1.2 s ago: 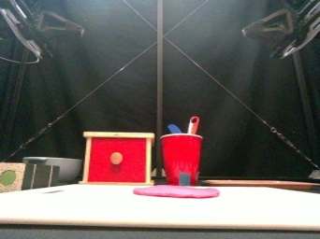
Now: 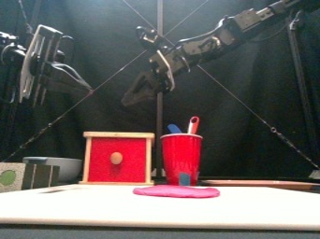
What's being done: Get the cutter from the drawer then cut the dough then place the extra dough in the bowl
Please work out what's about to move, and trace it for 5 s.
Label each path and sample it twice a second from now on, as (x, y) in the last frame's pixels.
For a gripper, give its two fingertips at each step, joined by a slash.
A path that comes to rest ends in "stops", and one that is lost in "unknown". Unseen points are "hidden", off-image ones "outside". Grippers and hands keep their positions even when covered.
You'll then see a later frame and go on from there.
left gripper: (93, 91)/(91, 93) (104, 111)/(101, 115) (120, 126)/(114, 131) (121, 135)/(109, 150) (120, 143)/(108, 158) (121, 151)/(109, 163) (123, 154)/(111, 165) (123, 155)/(112, 166) (123, 156)/(113, 166) (123, 156)/(112, 166) (121, 157)/(109, 168)
right gripper: (123, 104)/(122, 101) (121, 127)/(119, 125) (120, 132)/(119, 130) (120, 132)/(119, 130) (119, 132)/(118, 130) (119, 132)/(118, 130) (118, 132)/(117, 130) (118, 132)/(117, 130) (118, 132)/(117, 130) (117, 132)/(116, 130) (114, 132)/(113, 130)

